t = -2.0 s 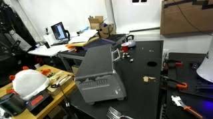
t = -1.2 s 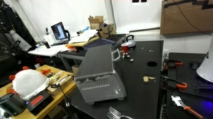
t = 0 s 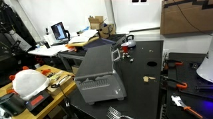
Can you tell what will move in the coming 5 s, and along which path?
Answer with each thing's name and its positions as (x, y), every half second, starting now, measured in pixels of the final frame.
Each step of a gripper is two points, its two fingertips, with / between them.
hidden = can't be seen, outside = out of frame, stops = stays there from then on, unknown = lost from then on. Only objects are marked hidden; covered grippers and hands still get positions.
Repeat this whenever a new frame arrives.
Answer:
gripper: (142, 2)/(135, 2) (140, 3)/(132, 3) (137, 8)/(129, 9) (136, 17)/(128, 22) (133, 24)/(124, 29) (136, 29)/(127, 35) (141, 34)/(132, 41) (144, 40)/(134, 46) (143, 43)/(133, 48) (141, 46)/(131, 51) (139, 48)/(129, 52)

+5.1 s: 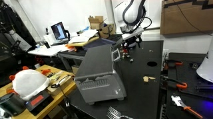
gripper: (139, 48)/(129, 52) (139, 48)/(129, 53) (139, 51)/(129, 54) (136, 52)/(126, 54) (137, 53)/(128, 55) (138, 54)/(129, 56) (138, 55)/(129, 57) (143, 58)/(134, 58) (147, 62)/(137, 63) (144, 61)/(133, 62) (140, 55)/(131, 56)

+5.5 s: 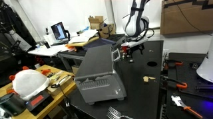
gripper: (141, 54)/(132, 58) (141, 54)/(133, 59) (140, 55)/(133, 61) (137, 53)/(132, 60) (137, 52)/(132, 57) (138, 52)/(132, 58) (138, 52)/(132, 58) (138, 52)/(132, 58) (136, 54)/(130, 59) (136, 57)/(131, 62) (137, 58)/(132, 62)

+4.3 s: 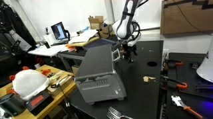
small green and white wrapped candy: (131, 61) (131, 61) (131, 61) (131, 61) (131, 61) (131, 61) (131, 61) (131, 60) (131, 56) (130, 52) (128, 48)
gripper: (136, 56)/(131, 61) (137, 58)/(132, 62) (135, 58)/(131, 61) (132, 58)/(129, 62) (132, 59)/(130, 63) (133, 59)/(130, 64) (132, 60)/(130, 63) (132, 60)/(131, 62) (132, 57)/(131, 58) (131, 52)/(130, 53) (130, 46)/(129, 47)

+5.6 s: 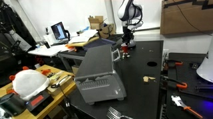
gripper: (128, 44)/(127, 45) (123, 42)/(121, 43) (123, 44)/(121, 44) (124, 44)/(122, 45) (123, 46)/(118, 48) (122, 44)/(115, 48) (123, 37)/(116, 41) (125, 38)/(118, 42) (132, 42)/(125, 46) (138, 46)/(132, 50) (135, 50)/(130, 54)

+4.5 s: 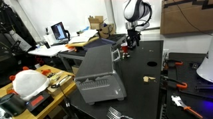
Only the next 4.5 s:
gripper: (138, 46)/(132, 50) (136, 50)/(130, 54) (132, 57)/(127, 61) (132, 55)/(127, 59) (132, 55)/(127, 59) (132, 55)/(127, 59) (131, 54)/(126, 59) (129, 56)/(127, 58) (129, 56)/(129, 57) (130, 53)/(130, 54)

